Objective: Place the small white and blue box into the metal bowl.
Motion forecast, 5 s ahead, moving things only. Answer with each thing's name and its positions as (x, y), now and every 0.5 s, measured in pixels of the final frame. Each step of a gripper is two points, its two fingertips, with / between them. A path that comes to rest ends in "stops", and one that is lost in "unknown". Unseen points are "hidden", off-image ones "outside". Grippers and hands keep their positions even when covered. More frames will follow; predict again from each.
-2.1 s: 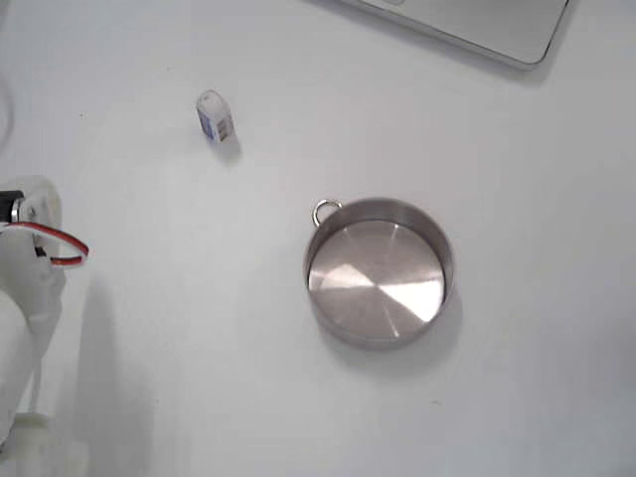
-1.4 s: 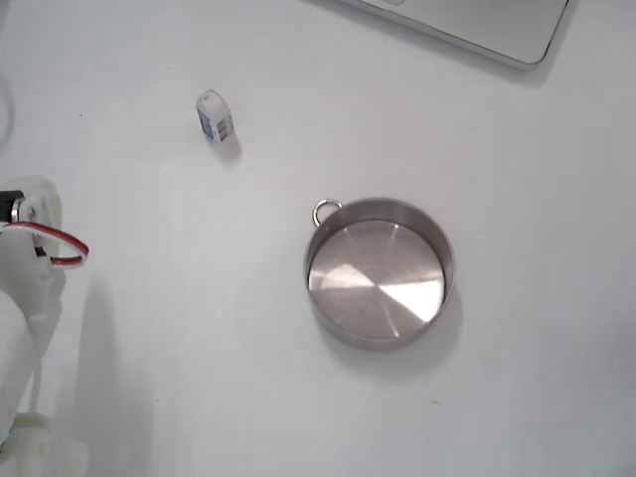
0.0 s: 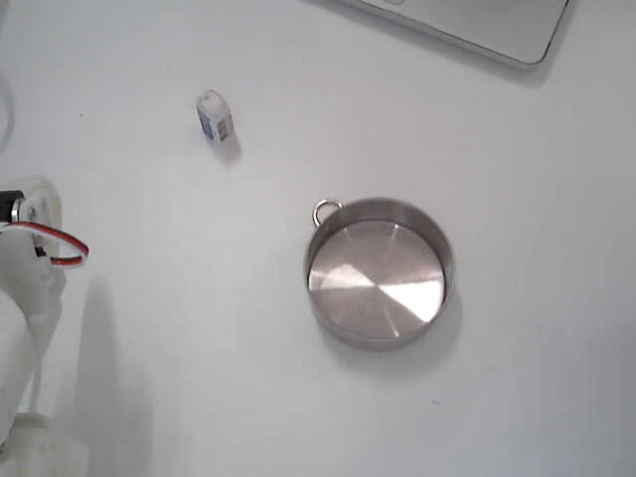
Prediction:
white robot gripper: (36, 182)/(44, 183) (36, 182)/(44, 183) (85, 155)/(93, 156) (133, 128)/(142, 130) (163, 122)/(171, 126) (180, 108)/(193, 111) (191, 122)/(223, 128) (194, 149)/(246, 159) (193, 124)/(256, 138) (197, 106)/(262, 121) (200, 95)/(260, 110)

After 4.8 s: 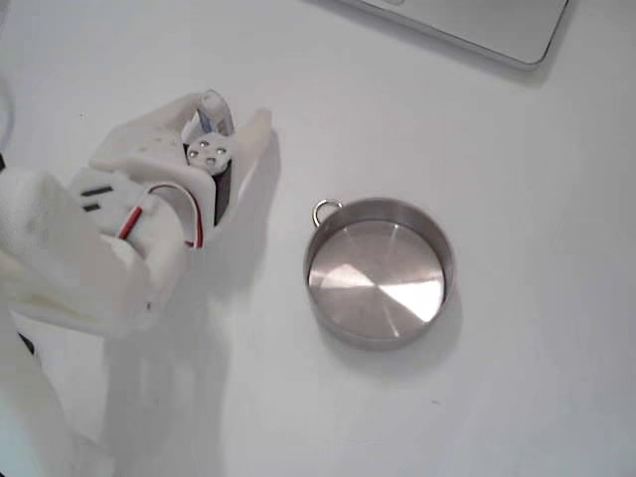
small white and blue box: (215, 116) (215, 116) (204, 124) (226, 120) (292, 162) (342, 228) (351, 268) (346, 274) stops
white robot gripper: (200, 95)/(265, 110) (201, 94)/(251, 108) (204, 94)/(227, 101) (228, 88)/(251, 96) (302, 127)/(323, 142) (361, 178)/(384, 200) (351, 162)/(368, 178) (323, 124)/(330, 130) outside outside (27, 160)/(35, 162)

